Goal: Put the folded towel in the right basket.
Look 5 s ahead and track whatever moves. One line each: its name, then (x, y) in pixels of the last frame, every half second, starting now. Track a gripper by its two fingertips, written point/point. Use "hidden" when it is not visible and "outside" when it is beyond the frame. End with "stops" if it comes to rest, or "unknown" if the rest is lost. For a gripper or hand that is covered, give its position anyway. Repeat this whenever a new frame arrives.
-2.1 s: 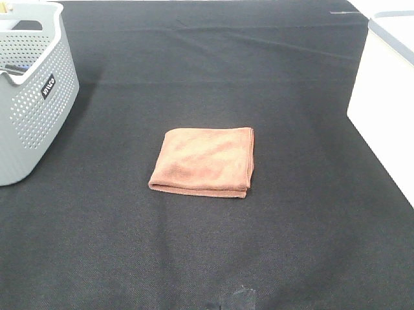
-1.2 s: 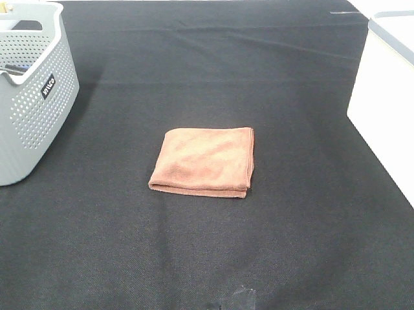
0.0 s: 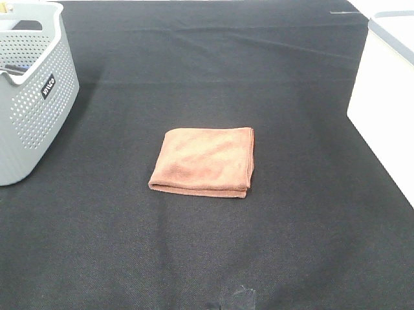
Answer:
folded orange towel: (204, 161) (204, 161) (204, 161) (204, 161) (204, 161) (204, 161) (204, 161) (204, 161) (190, 162) (176, 162) (176, 133)
black robot gripper: outside outside outside outside outside outside (247, 131)/(287, 154) (236, 138)/(272, 162) (190, 144)/(225, 165) (164, 156)/(184, 166) (173, 127)/(177, 130)

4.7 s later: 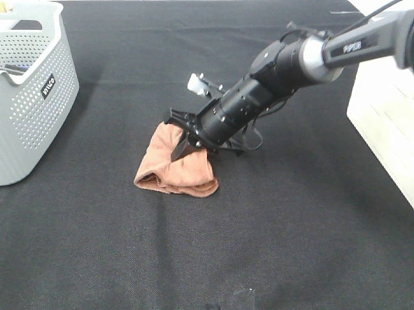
folded orange towel: (177, 161) (176, 108) hidden hidden hidden hidden (413, 37) hidden hidden hidden hidden
black robot gripper: (173, 159)/(177, 161) (173, 98)/(177, 101) outside outside outside outside outside outside outside outside outside

